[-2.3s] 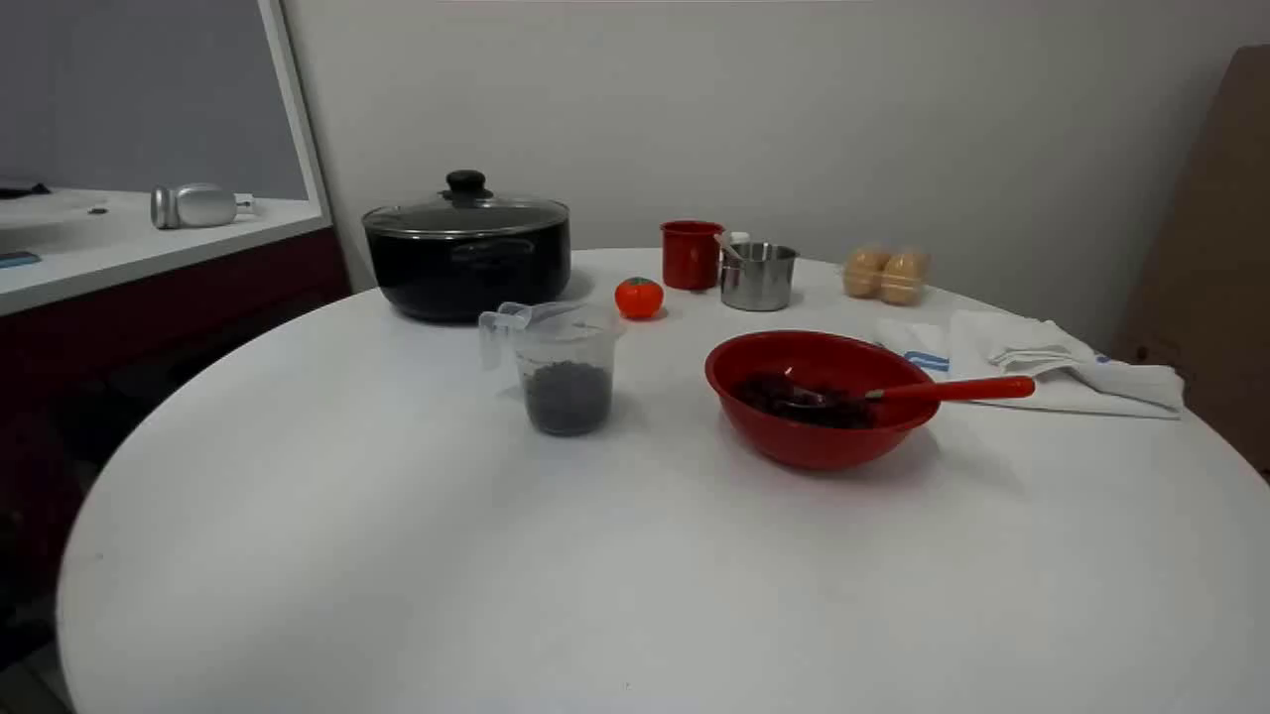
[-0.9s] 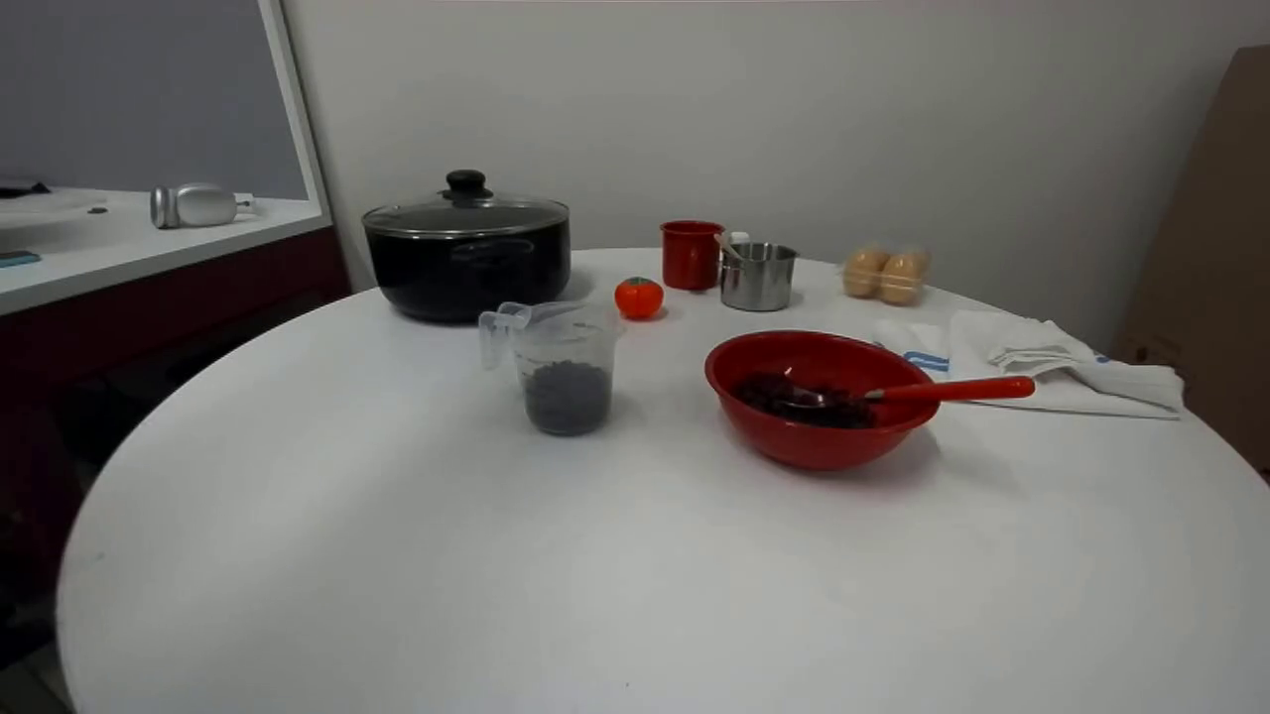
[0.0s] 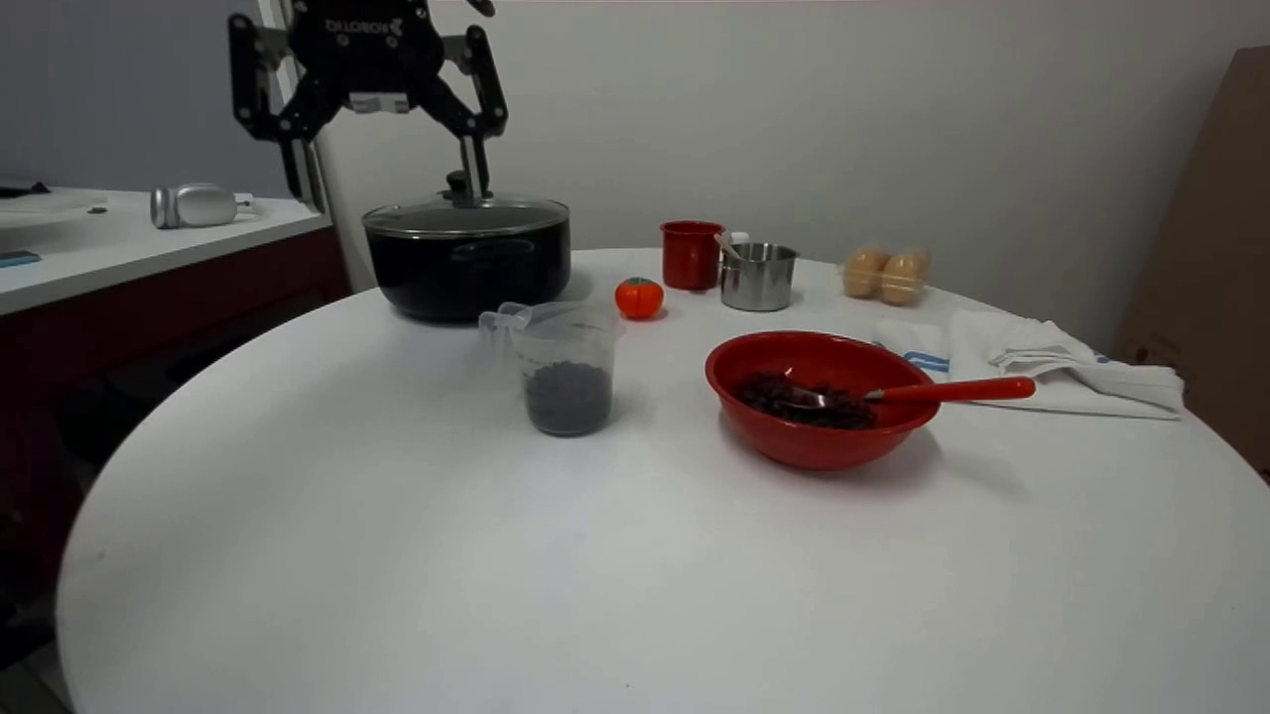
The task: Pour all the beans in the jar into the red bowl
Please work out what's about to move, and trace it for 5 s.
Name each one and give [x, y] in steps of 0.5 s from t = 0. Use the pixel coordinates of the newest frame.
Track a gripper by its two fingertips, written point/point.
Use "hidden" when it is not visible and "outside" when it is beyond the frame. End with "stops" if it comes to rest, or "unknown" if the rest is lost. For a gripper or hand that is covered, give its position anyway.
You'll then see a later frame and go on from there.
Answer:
clear plastic measuring jar: [562, 367] [562, 367] [562, 367] [562, 367] [562, 367] [562, 367] [563, 368] [571, 373] [669, 360] [738, 255] [753, 155]
red bowl: [822, 399] [822, 399] [822, 399] [822, 399] [822, 399] [822, 399] [822, 399] [822, 399] [832, 397] [850, 395] [853, 395]
red-handled spoon: [905, 393] [905, 393] [905, 393] [905, 393] [905, 393] [905, 393] [905, 393] [905, 393] [915, 394] [933, 391] [937, 391]
portion of dark beans: [568, 397] [568, 397] [568, 397] [568, 397] [568, 397] [568, 397] [569, 398] [577, 406] [670, 398] [739, 292] [745, 199]
gripper: [475, 199]/[331, 213] [469, 213]/[330, 228] [506, 185]/[424, 202] [537, 221]/[500, 243] [557, 279]/[502, 308] [540, 294]/[484, 323] [528, 322]/[491, 343] [531, 338]/[514, 347] [625, 325]/[603, 333] [706, 215]/[694, 215] [677, 119]/[664, 111]

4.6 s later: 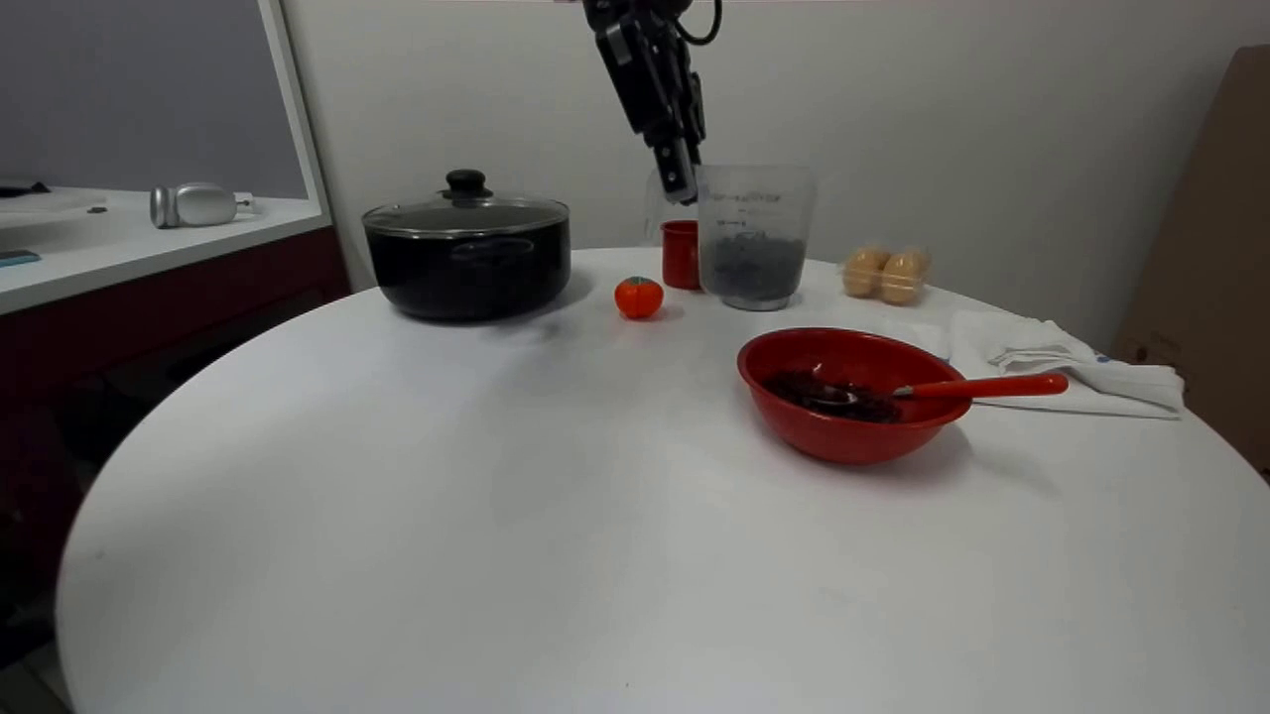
clear plastic measuring jar: [750, 232] [753, 136] [844, 127] [843, 135] [814, 162] [766, 184] [717, 196] [738, 200] [758, 184] [763, 181] [804, 151]
portion of dark beans: [752, 268] [744, 182] [825, 178] [825, 180] [795, 203] [743, 220] [691, 226] [712, 228] [736, 210] [739, 202] [778, 175]
gripper: [697, 197]/[687, 195] [692, 99]/[678, 90] [814, 84]/[803, 69] [804, 98]/[799, 86] [803, 117]/[799, 106] [744, 139]/[745, 133] [685, 135]/[687, 132] [754, 143]/[755, 142] [766, 121]/[764, 123] [779, 122]/[772, 123] [832, 93]/[820, 93]

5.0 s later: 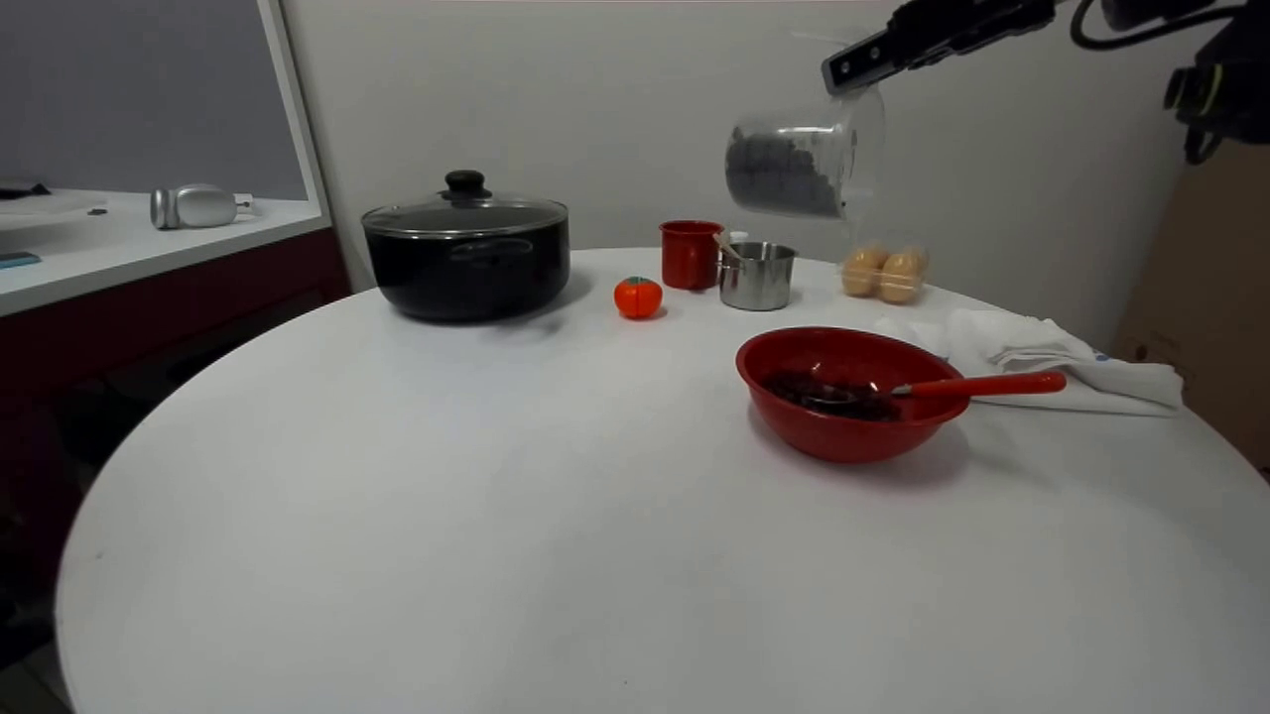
clear plastic measuring jar: [804, 151] [797, 126] [790, 101] [786, 79] [782, 67] [782, 56] [782, 42] [780, 23] [780, 7] [781, 5] [777, 52]
portion of dark beans: [778, 175] [772, 152] [766, 129] [770, 118] [801, 273] [825, 386] [830, 388] stops
gripper: [832, 93]/[820, 93] [824, 64]/[811, 66] [820, 42]/[806, 42] [821, 17]/[806, 12] [820, 3]/outside outside outside outside outside outside outside

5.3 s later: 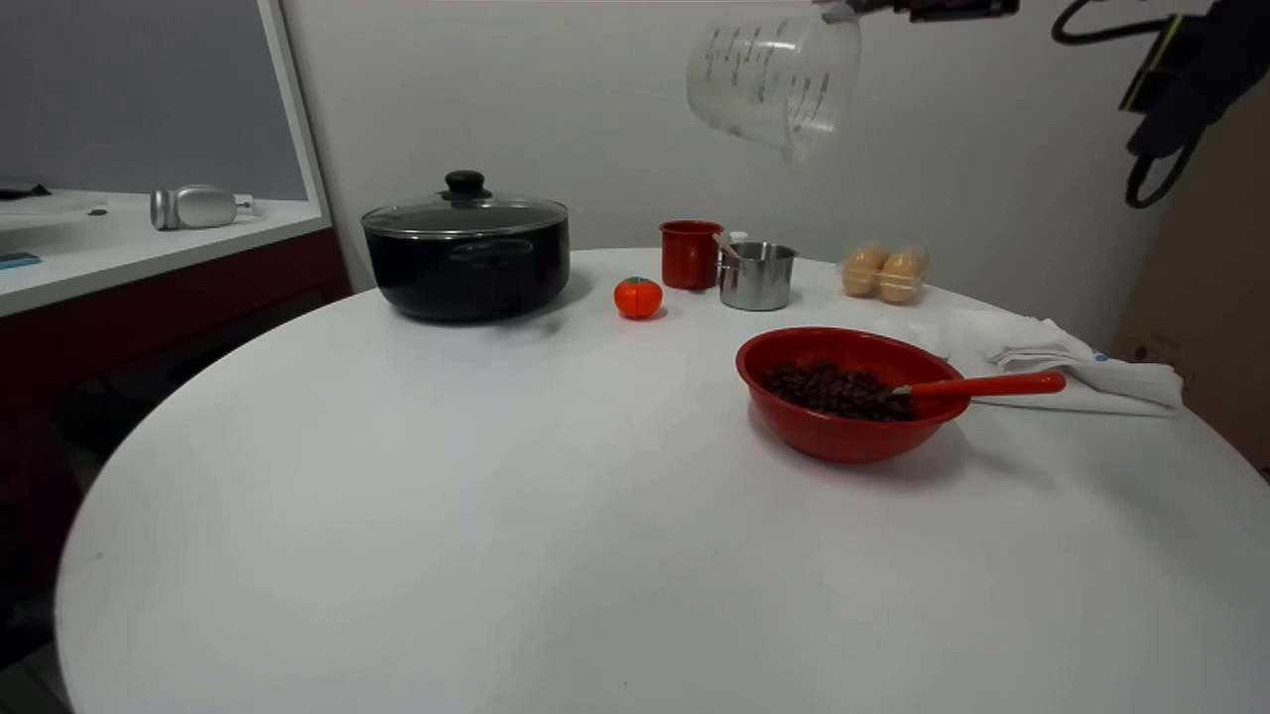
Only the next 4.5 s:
clear plastic measuring jar: [774, 77] [708, 68] [646, 68] [626, 137] [670, 214] [728, 272] [737, 270] [727, 285] [681, 329] [670, 348]
gripper: [816, 22]/[803, 3] [743, 27]/[730, 10] [647, 9]/outside [608, 93]/[597, 78] [643, 187]/[635, 178] [694, 250]/[691, 247] [711, 243]/[712, 245] [670, 272]/[671, 275] [628, 300]/[632, 302] [602, 318]/[616, 315]

